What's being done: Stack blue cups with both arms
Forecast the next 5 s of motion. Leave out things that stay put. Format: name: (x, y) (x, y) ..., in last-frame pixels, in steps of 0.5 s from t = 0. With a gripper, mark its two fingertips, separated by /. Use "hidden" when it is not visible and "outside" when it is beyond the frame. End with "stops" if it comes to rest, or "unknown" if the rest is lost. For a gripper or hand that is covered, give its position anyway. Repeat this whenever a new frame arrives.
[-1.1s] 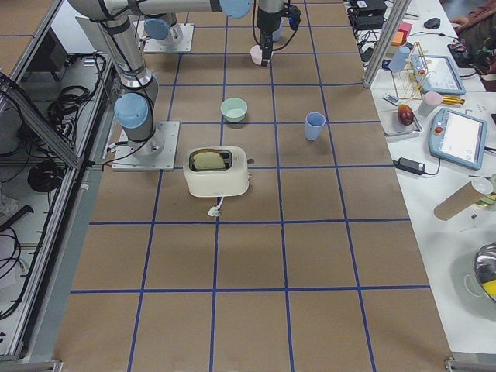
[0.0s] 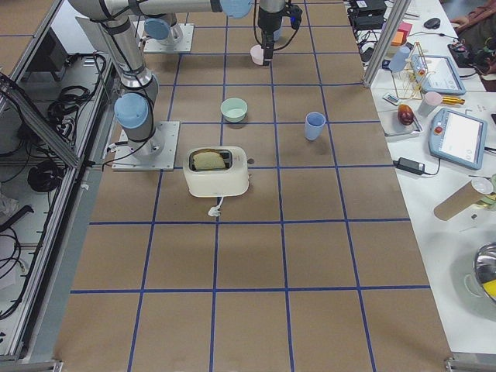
blue cup: (276, 30) (276, 30) (276, 30) (276, 30) hidden hidden hidden hidden hidden (307, 72) (307, 75)
robot's left gripper: outside outside/(275, 7) (276, 15)/(277, 26) (276, 23)/(276, 31) (277, 27)/(277, 28) (286, 20)/(286, 21) (290, 31)/(290, 31) (302, 46)/(303, 47) (316, 61)/(316, 61) (310, 68)/(311, 68) (309, 70)/(310, 71)
robot's right gripper: (265, 50)/(266, 65) (264, 50)/(266, 66) (267, 51)/(268, 66) (267, 51)/(268, 66) (269, 56)/(270, 71) (295, 70)/(298, 86) (313, 97)/(318, 112) (321, 112)/(326, 128) (318, 120)/(323, 136) (314, 128)/(316, 137) (313, 131)/(313, 132)

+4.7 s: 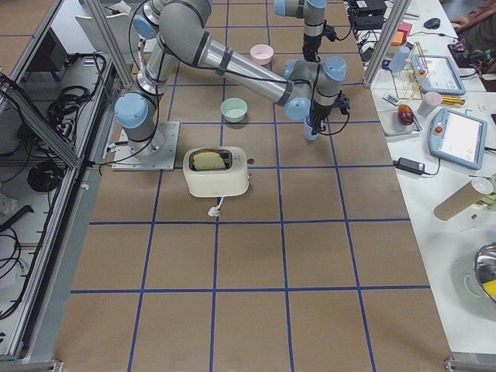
blue cup: (312, 127) (311, 123) (315, 103) (314, 85) (309, 68) (305, 53) (308, 55) (310, 57) (310, 61) (310, 65) (309, 68)
robot's left gripper: (310, 69)/(310, 69) (309, 70)/(310, 71) (304, 46)/(311, 54) outside/(283, 8) outside outside stops
robot's right gripper: (313, 131)/(314, 135) (314, 129)/(314, 130) (319, 112)/(320, 113) (315, 77)/(315, 78) (306, 57)/(306, 58) (303, 55)/(303, 56) (306, 59)/(306, 60) (310, 59)/(310, 60) (310, 60)/(310, 62) (313, 52)/(310, 64) (314, 48)/(314, 63)

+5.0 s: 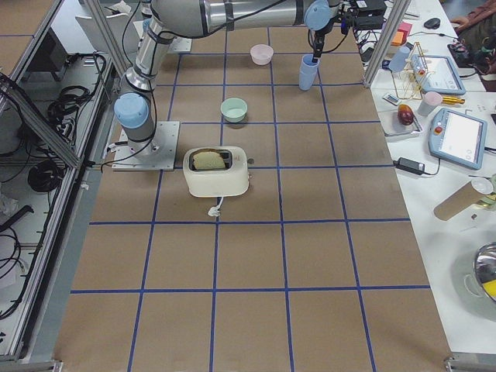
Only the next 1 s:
robot's right gripper: (315, 48)/(314, 62) (299, 52)/(299, 67) (275, 51)/(275, 66)

